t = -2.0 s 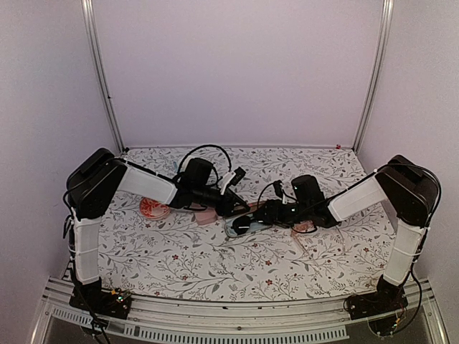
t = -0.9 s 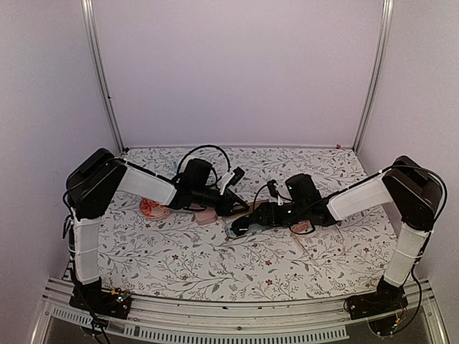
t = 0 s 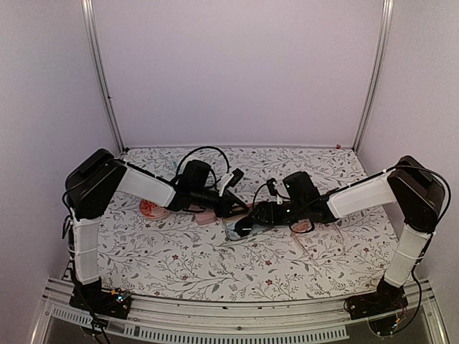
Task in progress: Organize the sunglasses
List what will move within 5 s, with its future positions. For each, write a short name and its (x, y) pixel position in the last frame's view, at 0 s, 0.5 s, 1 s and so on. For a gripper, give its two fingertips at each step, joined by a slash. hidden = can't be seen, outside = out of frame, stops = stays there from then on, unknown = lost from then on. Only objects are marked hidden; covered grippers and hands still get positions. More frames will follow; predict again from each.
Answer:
dark sunglasses: (253, 223) (250, 225) (250, 227) (250, 227) (250, 227) (248, 228) stops
robot's right gripper: (249, 217)/(268, 218) (245, 219)/(265, 217) (246, 229)/(265, 222) (251, 231)/(270, 220) (253, 227)/(273, 217) (252, 227)/(271, 219) (250, 228)/(269, 220) (258, 215)/(276, 209) (261, 224)/(274, 221) (261, 231)/(276, 227) (261, 240)/(274, 233)

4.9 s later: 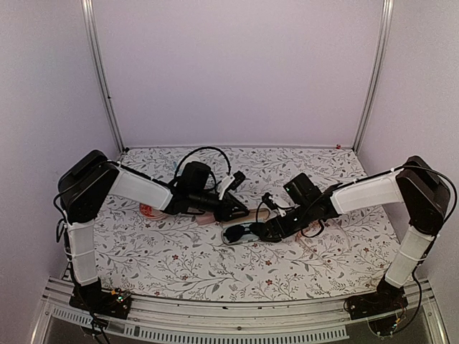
dark sunglasses: (247, 231) (246, 231) (246, 230) (246, 230) (246, 230) (246, 231) (245, 233) (246, 234) (248, 238) (252, 242) (255, 247)
brown glasses case with red stripe: (246, 227) (246, 227) (245, 228) (245, 228) (245, 228) (245, 230) (245, 231) (246, 232) (249, 236) (252, 241) (255, 245)
robot's left gripper: (246, 210)/(248, 214) (246, 210)/(248, 214) (246, 210)/(249, 214) (246, 210)/(249, 214) (248, 211)/(250, 215) (248, 212)/(250, 215) (248, 216)/(250, 219) (248, 218)/(251, 221) (251, 222)/(253, 226) (254, 228)/(257, 232) (258, 234)/(261, 237)

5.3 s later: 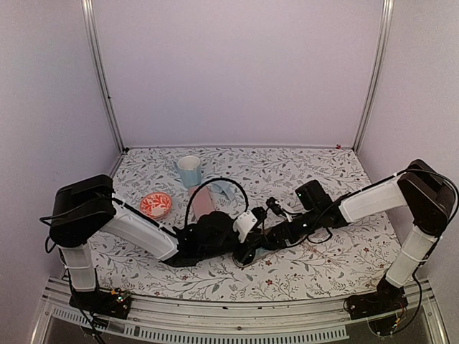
dark sunglasses: (257, 249) (259, 250) (260, 250) (265, 256) hidden hidden hidden hidden hidden hidden hidden
brown glasses case with red stripe: (257, 247) (258, 249) (258, 249) (264, 254) (265, 259) (265, 259) (265, 259) (267, 259) (265, 256) (253, 249) (243, 244)
robot's left gripper: (260, 236)/(263, 240) (262, 238)/(265, 242) (264, 239)/(267, 243) (271, 245)/(273, 250) (268, 280)/(270, 288) (257, 278)/(260, 291) (241, 247)/(248, 266) (247, 249)/(252, 265) (243, 249)/(250, 266) (234, 238)/(244, 259) (205, 209)/(223, 227)
robot's right gripper: (263, 245)/(274, 238) (269, 248)/(281, 241) (276, 239)/(288, 235) (274, 236)/(285, 235) (275, 253)/(286, 252) (277, 250)/(290, 248) (278, 252)/(292, 250) (277, 258)/(288, 256) (273, 254)/(283, 252) (261, 246)/(270, 243) (243, 234)/(253, 229)

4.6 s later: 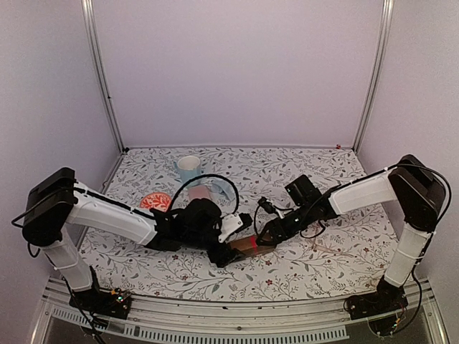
brown glasses case with red stripe: (251, 247) (241, 244) (241, 243) (231, 247) (207, 256) stops
pink glasses case: (202, 205) (202, 205) (202, 205) (202, 205) (202, 205) (202, 205) (203, 204) (204, 202) (205, 200) (215, 200) (227, 200)
robot's left gripper: (232, 234)/(243, 256) (200, 204)/(219, 221) (194, 198)/(214, 214) (185, 194)/(207, 207) (189, 192)/(213, 201) (188, 202)/(212, 208) (196, 204)/(219, 209) (200, 204)/(221, 210) (195, 206)/(213, 211) (212, 205)/(226, 210) (227, 203)/(236, 209)
robot's right gripper: (257, 243)/(266, 239) (243, 234)/(255, 229) (252, 238)/(267, 233) (240, 245)/(253, 241) (222, 252)/(239, 245) (235, 246)/(251, 240) (235, 247)/(252, 240) (235, 247)/(252, 240) (239, 241)/(255, 236) (239, 218)/(252, 212) (244, 210)/(255, 206)

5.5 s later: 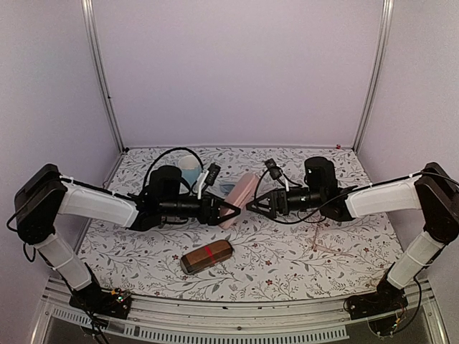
pink glasses case: (237, 201) (247, 202) (253, 207) (258, 213) (262, 218) (264, 213) (264, 210) (262, 207) (258, 203) stops
robot's left gripper: (231, 206)/(240, 211) (238, 206)/(254, 216) (237, 211)/(255, 223) (239, 213)/(259, 231) (234, 213)/(243, 225) (250, 219)/(254, 228) (257, 219)/(258, 223) (255, 218)/(257, 220) (251, 212)/(256, 214) (249, 216)/(255, 218) (247, 215)/(253, 217)
robot's right gripper: (248, 207)/(255, 203) (249, 197)/(256, 199) (251, 200)/(256, 203) (259, 200)/(264, 202) (262, 204)/(263, 202) (263, 196)/(262, 195) (263, 191)/(261, 190) (261, 189)/(262, 188) (243, 193)/(262, 189) (239, 201)/(262, 196) (241, 203)/(264, 197)

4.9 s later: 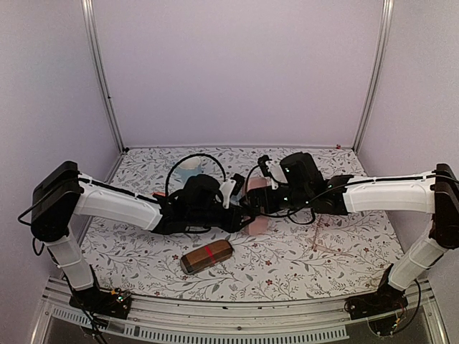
robot's left gripper: (247, 215)/(253, 217) (246, 215)/(253, 217) (241, 212)/(258, 222) (242, 212)/(249, 226) (247, 217)/(250, 231) (252, 222)/(253, 232) (252, 221)/(253, 231) (251, 218)/(253, 227) (251, 219)/(253, 228) (244, 223)/(246, 231) (247, 220)/(248, 228)
robot's right gripper: (240, 202)/(264, 197) (244, 202)/(263, 198) (254, 198)/(271, 195) (253, 209)/(260, 200) (253, 211)/(254, 202) (253, 212)/(253, 203) (252, 213)/(254, 202) (251, 212)/(255, 201) (252, 211)/(256, 202) (262, 207)/(268, 201) (267, 205)/(273, 201)

